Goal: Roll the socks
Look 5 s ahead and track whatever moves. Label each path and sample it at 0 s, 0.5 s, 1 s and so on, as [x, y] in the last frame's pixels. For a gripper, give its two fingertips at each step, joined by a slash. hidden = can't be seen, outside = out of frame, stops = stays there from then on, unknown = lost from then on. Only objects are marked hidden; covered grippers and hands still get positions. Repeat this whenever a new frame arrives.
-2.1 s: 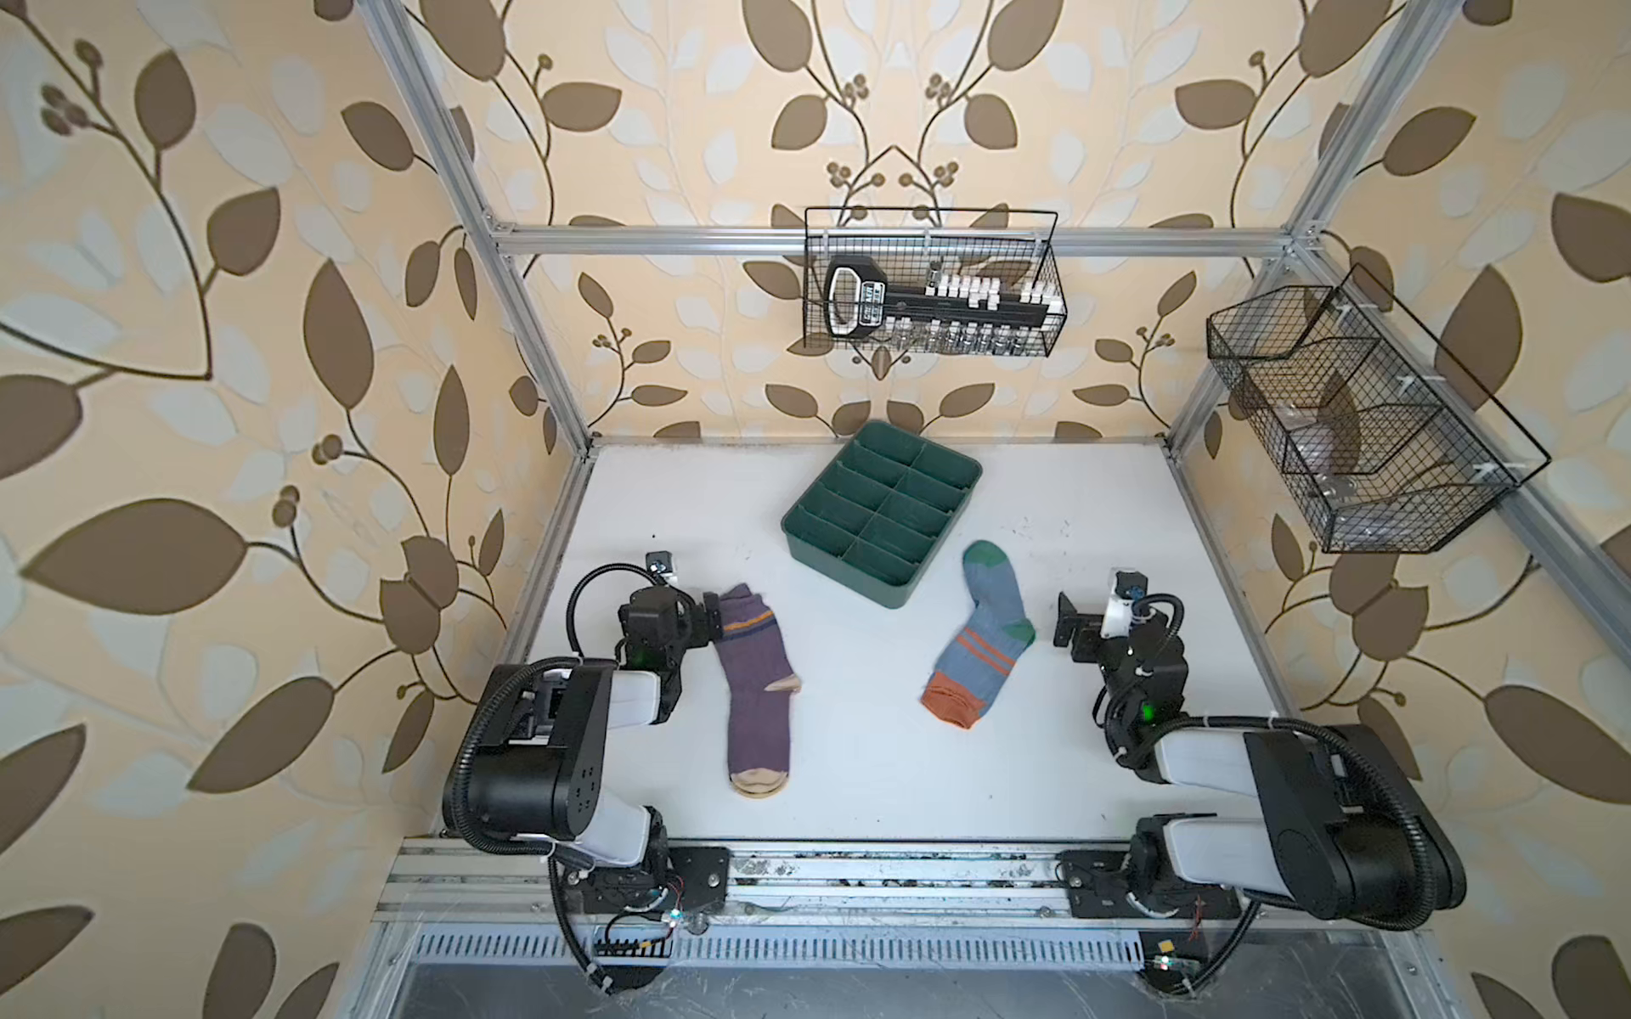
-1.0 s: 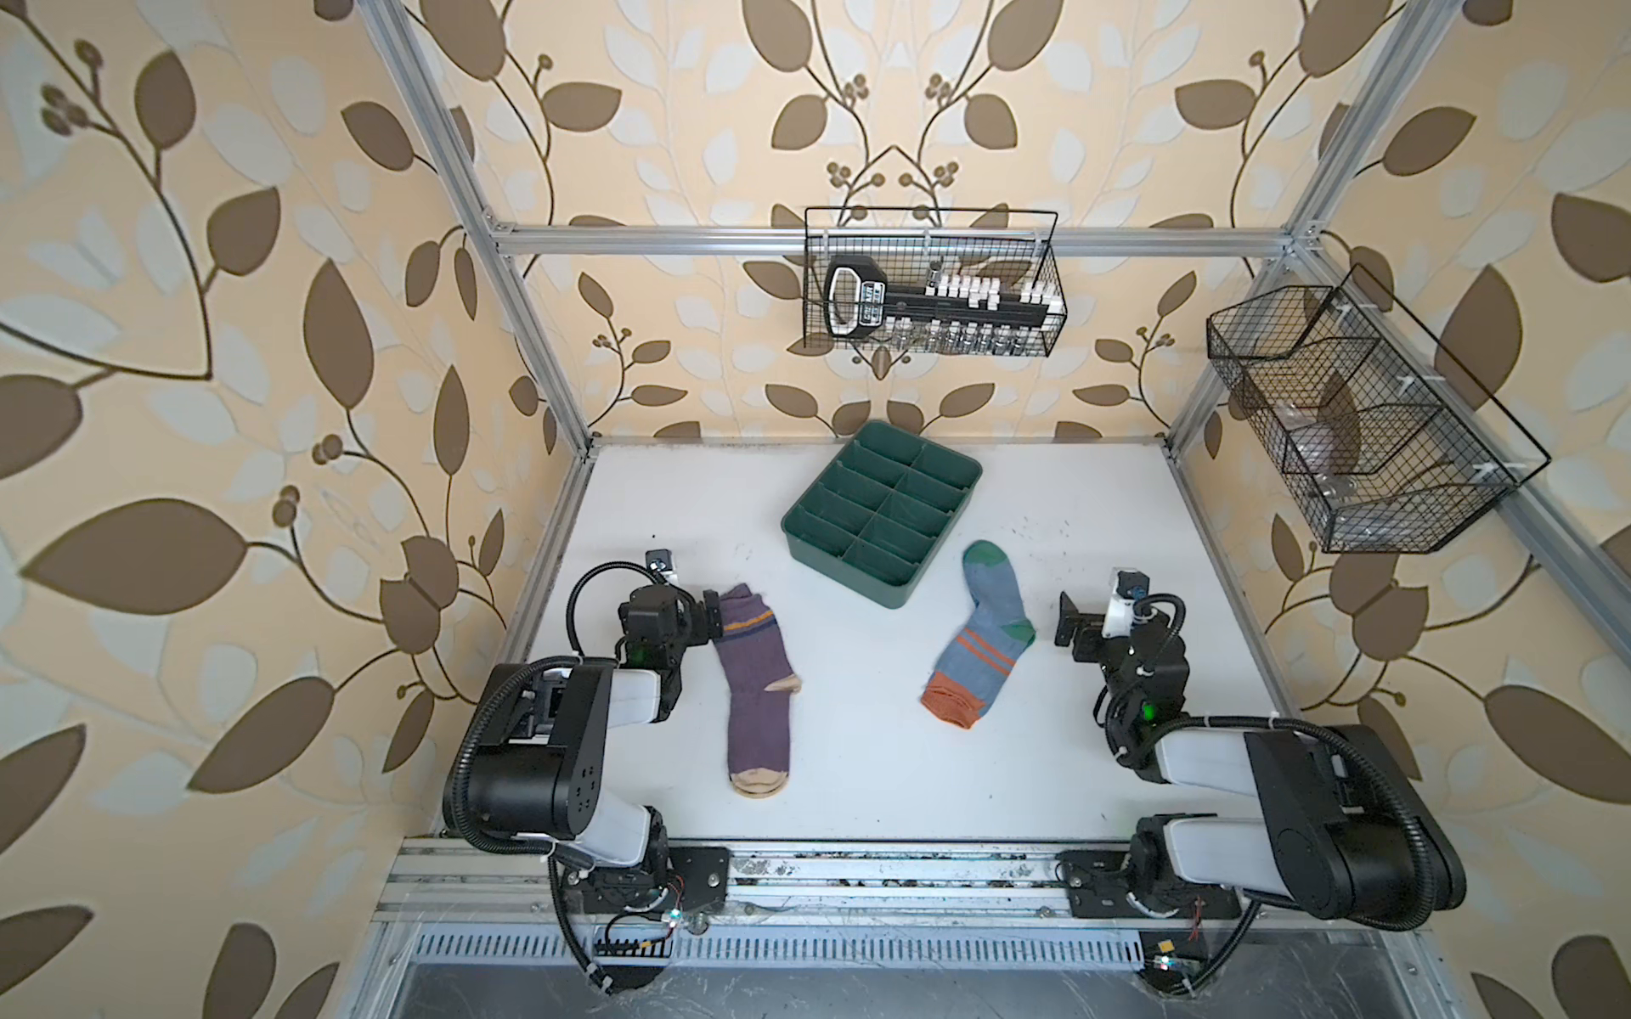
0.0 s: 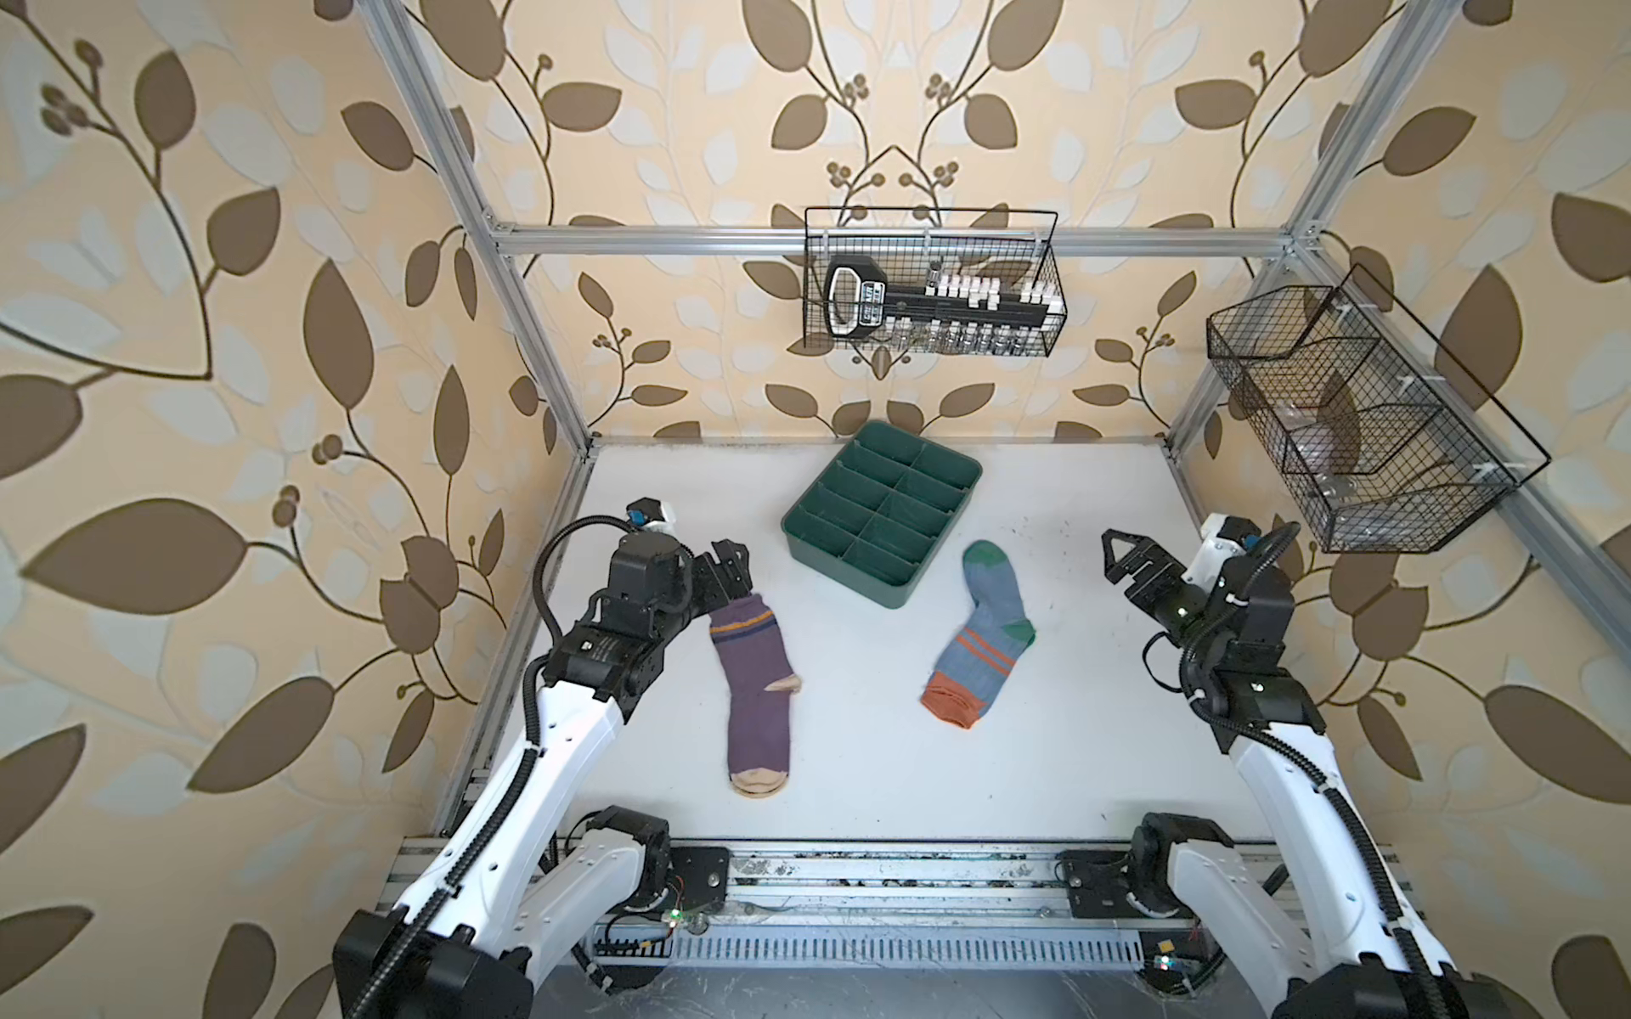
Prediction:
green divided organizer tray: [882, 512] [882, 512] [882, 512] [872, 508] [846, 499] [801, 504] [778, 511] stops
robot's left gripper: [685, 574]/[741, 550] [685, 605]/[748, 594] [687, 615]/[753, 609] [693, 623]/[759, 622] [696, 625]/[764, 625] [698, 628]/[766, 629] [700, 628]/[767, 629] [722, 626]/[787, 632] [813, 640]/[868, 677] [839, 641]/[892, 670] [869, 643]/[924, 674]
robot's right gripper: [1107, 534]/[1149, 569] [944, 540]/[1002, 549] [913, 551]/[961, 556] [906, 556]/[941, 559] [902, 538]/[909, 538] [862, 539]/[868, 538] [842, 543]/[850, 541] [868, 529]/[910, 519] [1028, 601]/[1074, 619] [944, 587]/[989, 596] [947, 577]/[989, 590]

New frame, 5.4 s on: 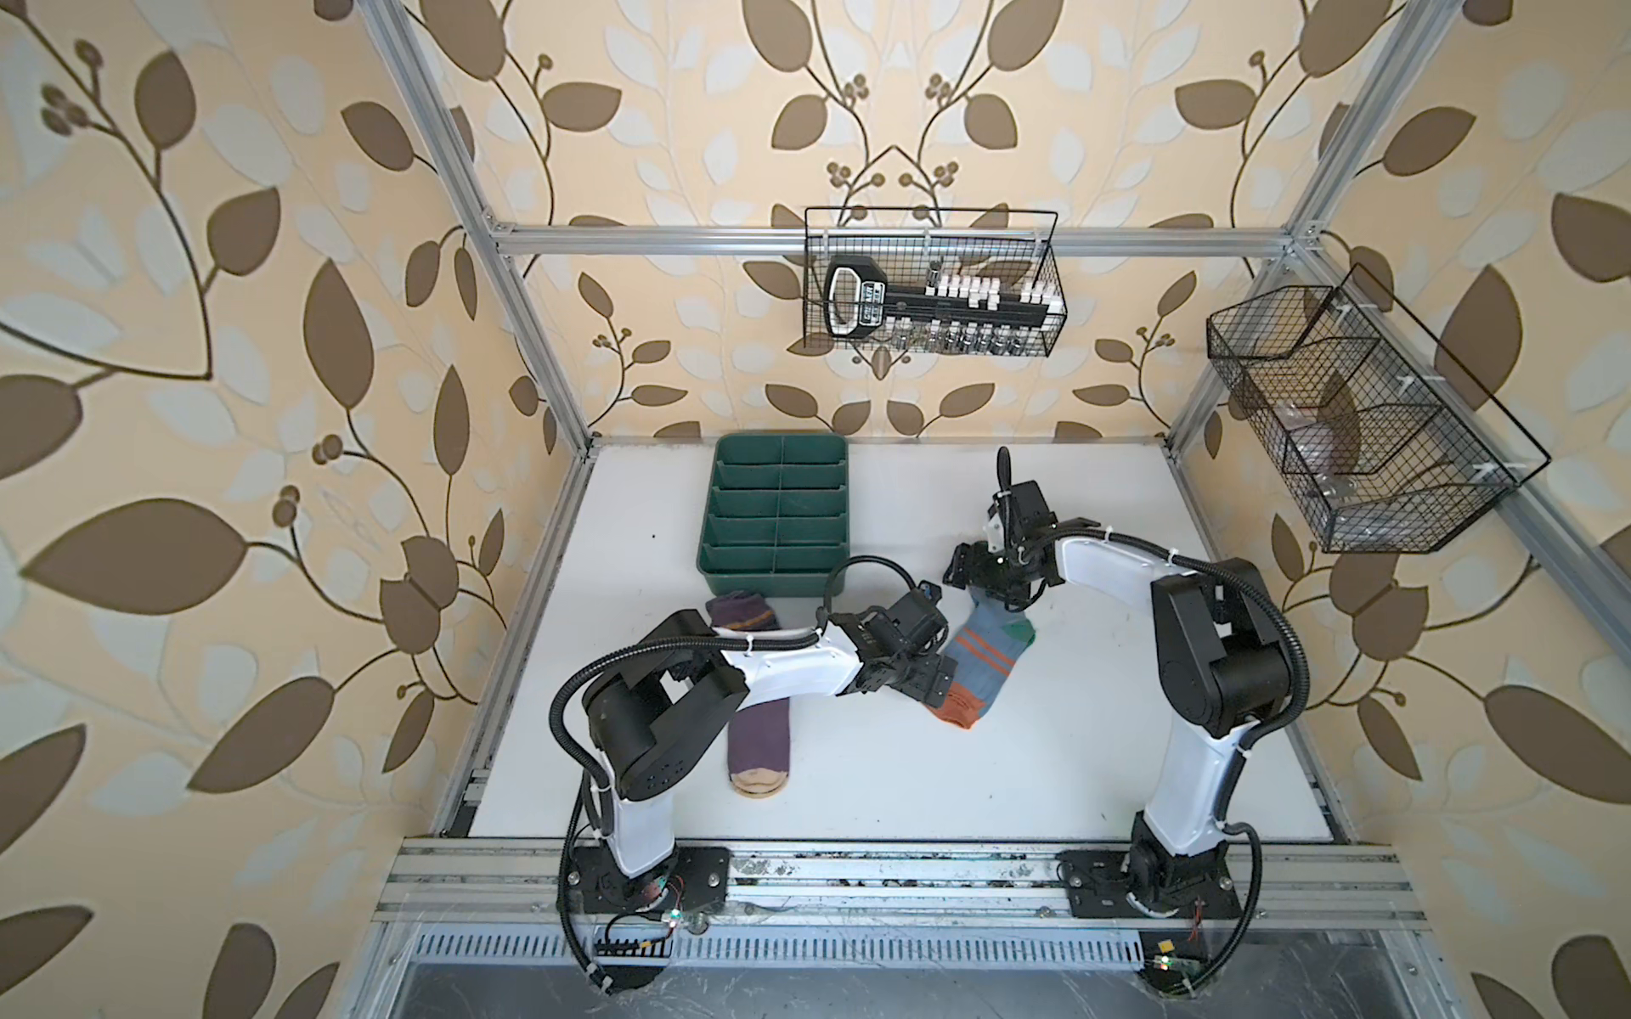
robot's left gripper: [891, 654]/[947, 681] [888, 670]/[946, 694] [875, 680]/[934, 702] [875, 647]/[938, 672] [817, 614]/[866, 677] [847, 639]/[864, 705] [817, 630]/[844, 695] [799, 632]/[832, 695] [800, 633]/[833, 696] [808, 644]/[832, 710] [837, 666]/[842, 735]
robot's right gripper: [947, 578]/[988, 591] [949, 570]/[989, 583] [948, 563]/[990, 577] [939, 544]/[991, 552] [971, 623]/[1024, 630] [1000, 637]/[1052, 638] [952, 699]/[978, 649] [960, 729]/[971, 675] [963, 702]/[967, 686] [954, 721]/[955, 719] [946, 749]/[947, 747]

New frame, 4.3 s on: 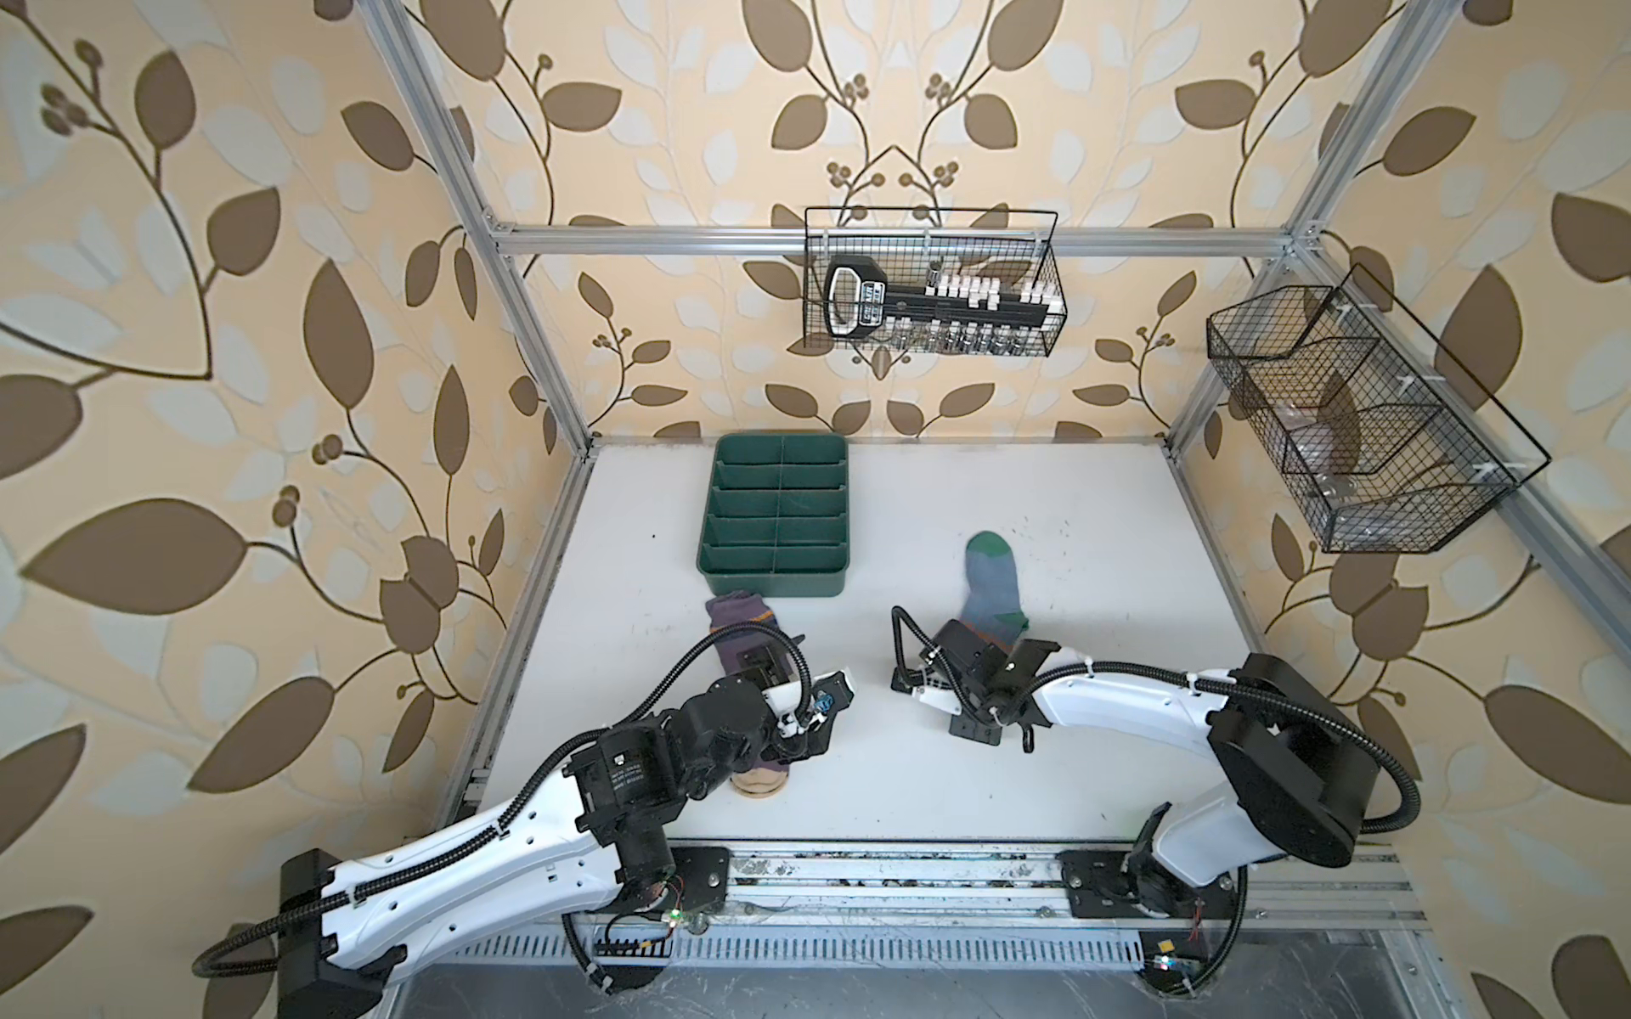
blue sock with orange cuff: [981, 627] [971, 645] [963, 660] [963, 660] [963, 660] [963, 660] [962, 660] [959, 661] [952, 665] [941, 663] [927, 658]
robot's left gripper: [802, 640]/[832, 704] [821, 652]/[836, 721] [875, 702]/[870, 768] [908, 733]/[901, 789] [919, 723]/[920, 759] [935, 726]/[936, 751] [934, 738]/[935, 739] [925, 738]/[925, 739] [914, 733]/[914, 734] stops
robot's right gripper: [963, 706]/[964, 704] [946, 744]/[946, 742] [944, 749]/[945, 747] [944, 748]/[945, 747] [944, 749]/[945, 747] [944, 748]/[945, 747] [949, 743]/[950, 738] [958, 686]/[982, 645] [1024, 580]/[1068, 574] [942, 652]/[977, 639] [902, 629]/[936, 615]

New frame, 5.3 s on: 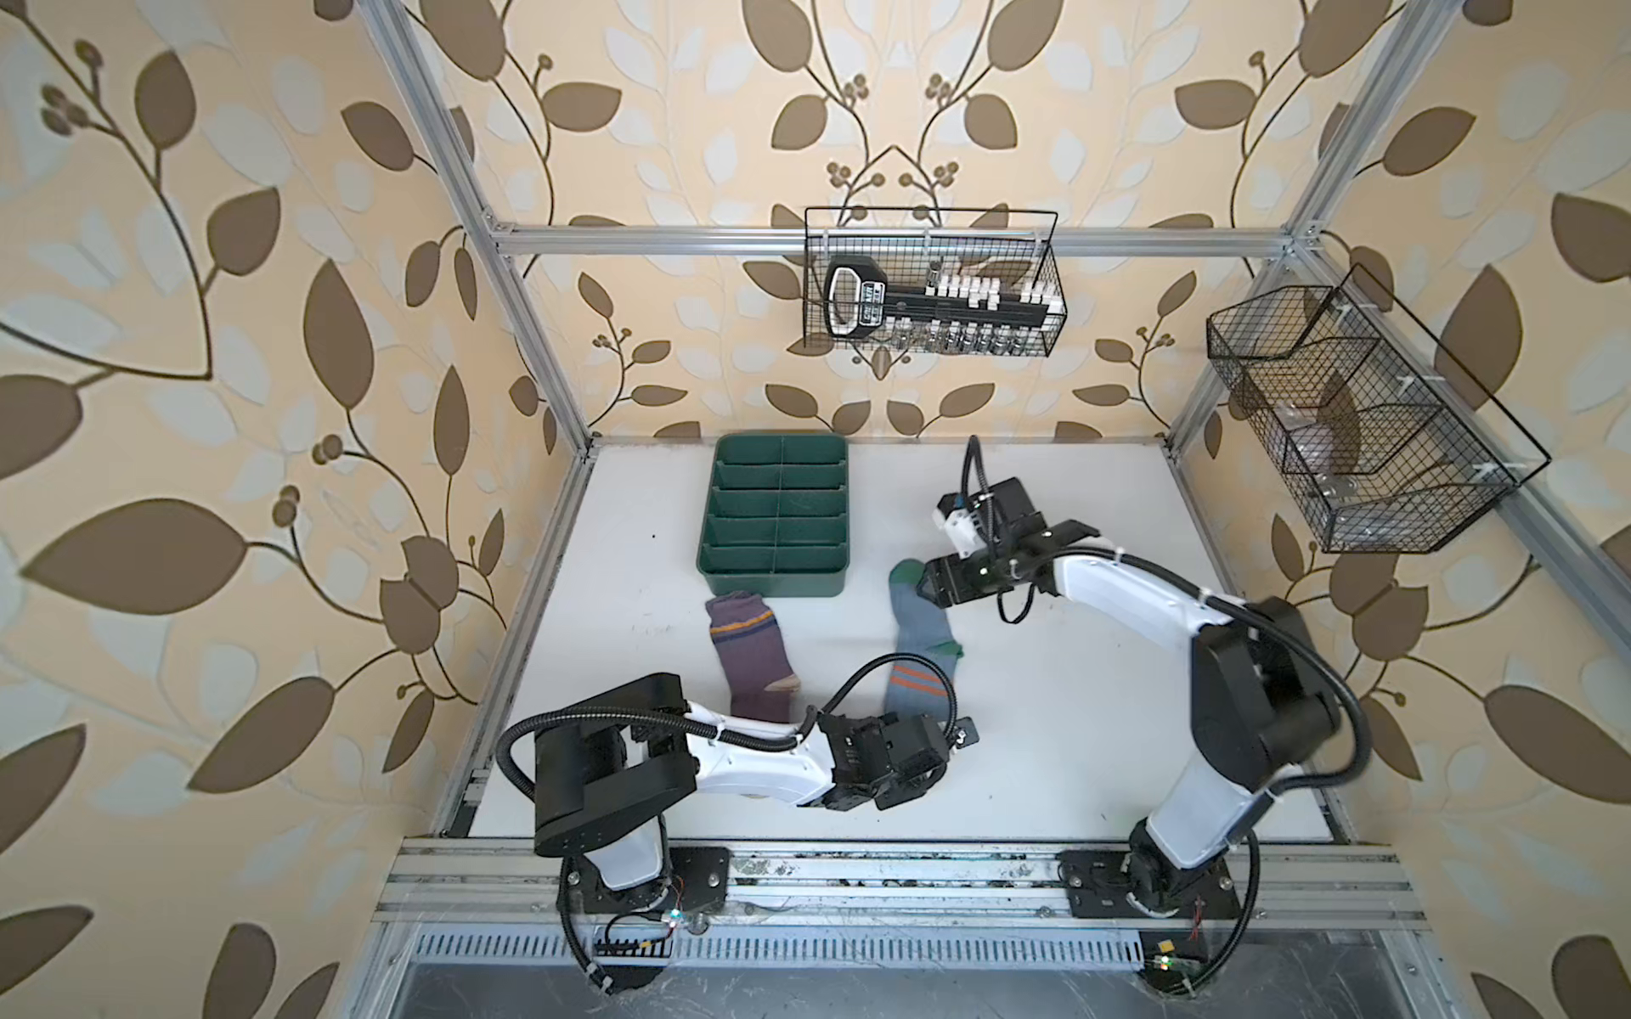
robot's left gripper: [909, 749]/[910, 750] [918, 751]/[918, 752] [923, 744]/[924, 745] [925, 744]/[926, 744] [923, 742]/[923, 743] [922, 742]/[923, 742] [905, 719]/[923, 738] [819, 616]/[845, 645] [855, 703]/[854, 741] [885, 744]/[878, 775] [903, 747]/[900, 768]
robot's right gripper: [919, 589]/[957, 579] [1015, 564]/[1059, 543] [969, 750]/[981, 691] [953, 777]/[950, 725] [944, 765]/[939, 718] [934, 738]/[933, 730] [935, 744]/[934, 742] [926, 758]/[926, 756] stops

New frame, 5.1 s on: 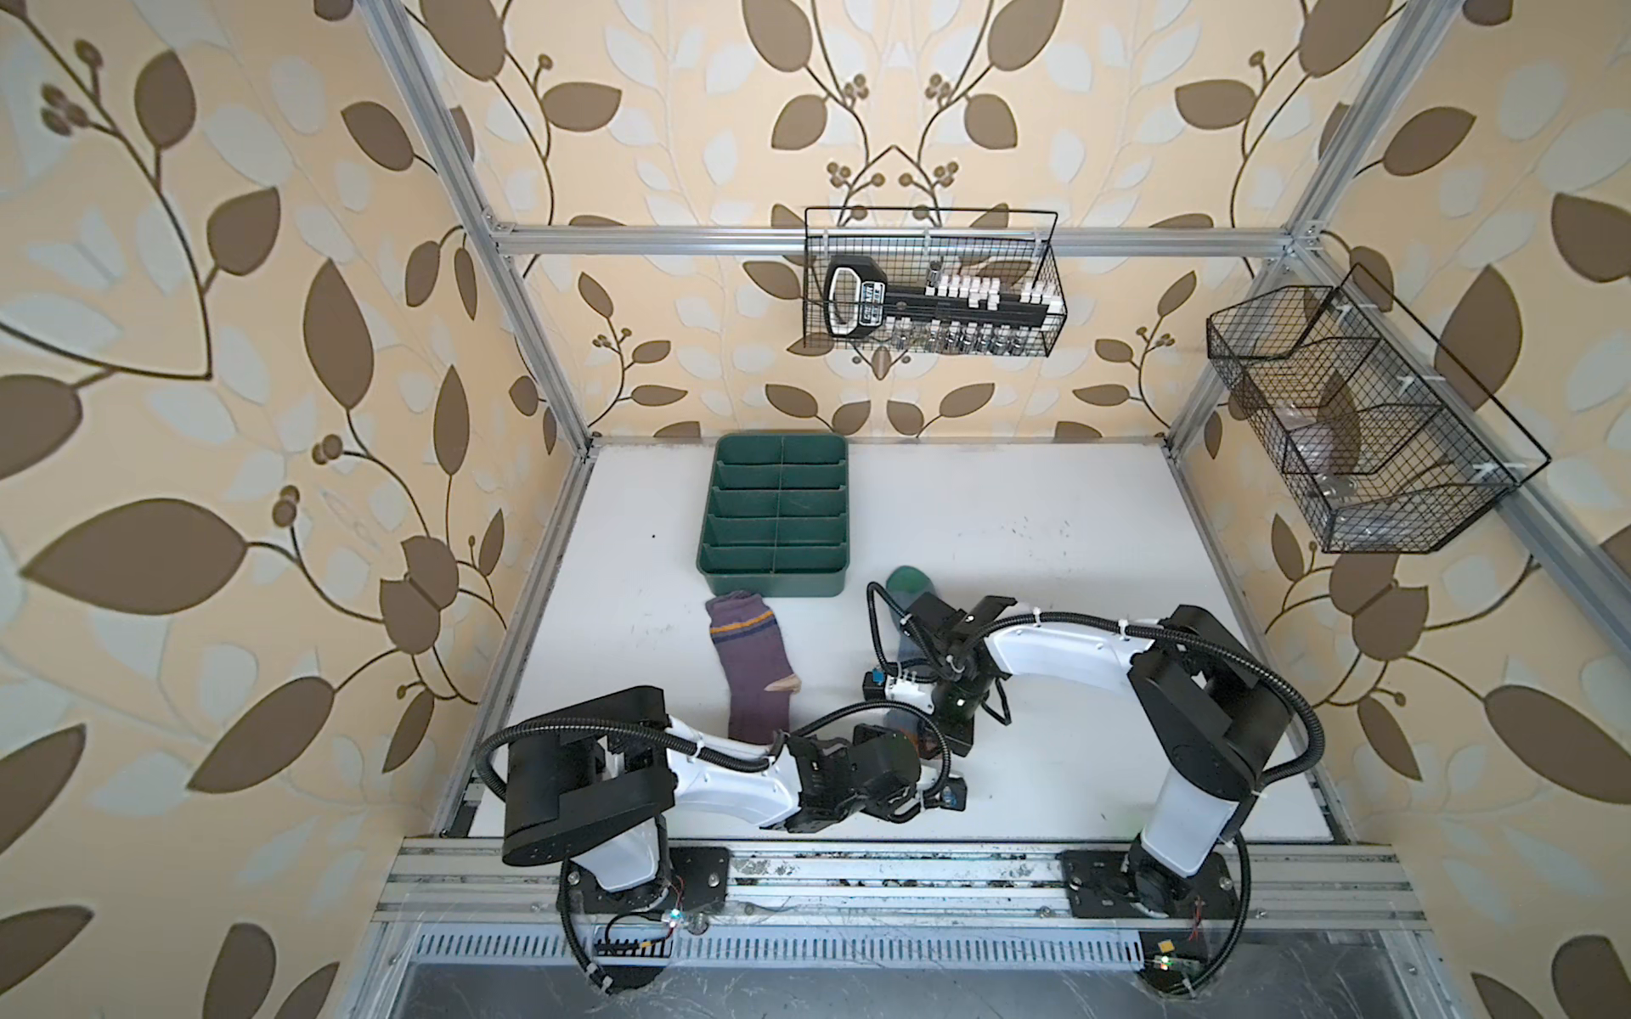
robot's left gripper: [906, 748]/[904, 763] [910, 749]/[910, 750] [909, 767]/[909, 768] [910, 761]/[910, 762] [917, 759]/[917, 760] [918, 760]/[918, 761] [916, 759]/[916, 760] [907, 708]/[917, 724] [819, 620]/[844, 653] [831, 677]/[841, 718] [884, 760]/[878, 798]
robot's right gripper: [925, 754]/[925, 752] [929, 748]/[931, 737] [966, 638]/[982, 614] [1021, 599]/[1054, 567] [964, 778]/[960, 734] [949, 776]/[942, 738] [931, 765]/[929, 755] stops

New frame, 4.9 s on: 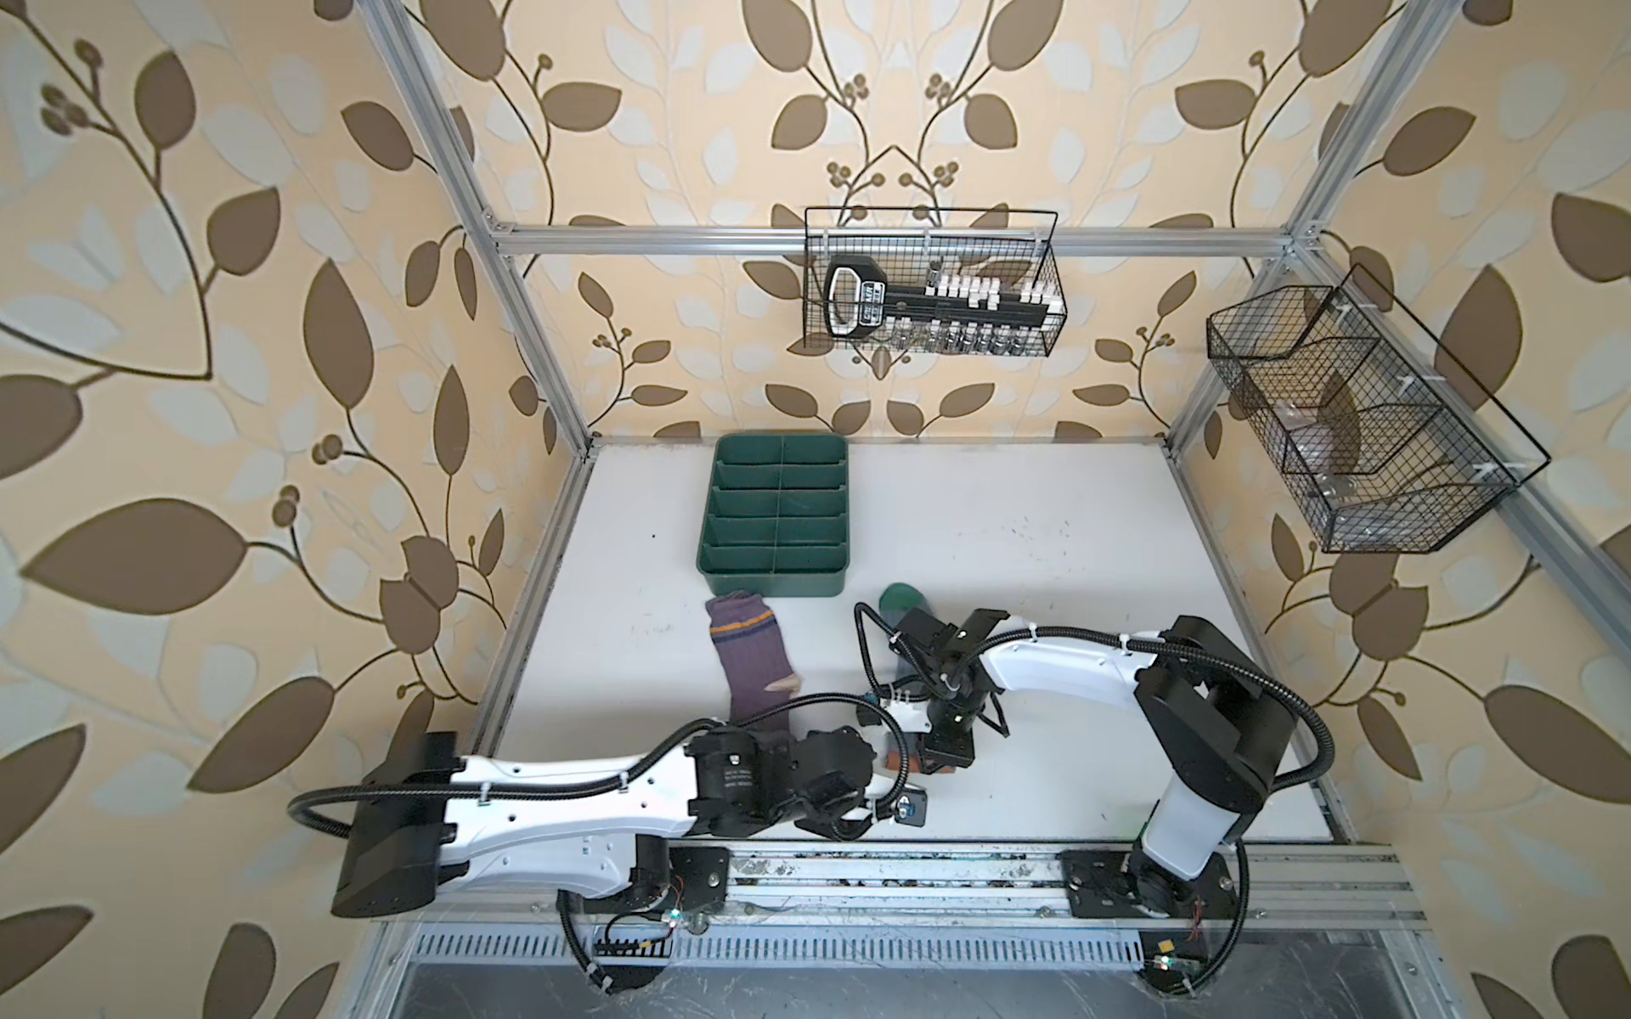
robot's left gripper: [871, 755]/[866, 796] [900, 765]/[898, 784] [904, 764]/[904, 766] [906, 770]/[906, 771] [905, 764]/[906, 765] [907, 765]/[907, 765] [909, 767]/[909, 767] [909, 767]/[909, 767] [911, 735]/[920, 751] [832, 631]/[856, 671] [850, 645]/[858, 695]
robot's right gripper: [926, 771]/[926, 763] [926, 770]/[926, 763] [926, 766]/[926, 757] [957, 639]/[971, 614] [1061, 549]/[1098, 530] [953, 788]/[957, 733] [948, 793]/[944, 747] [938, 776]/[937, 763] [940, 774]/[939, 772] stops

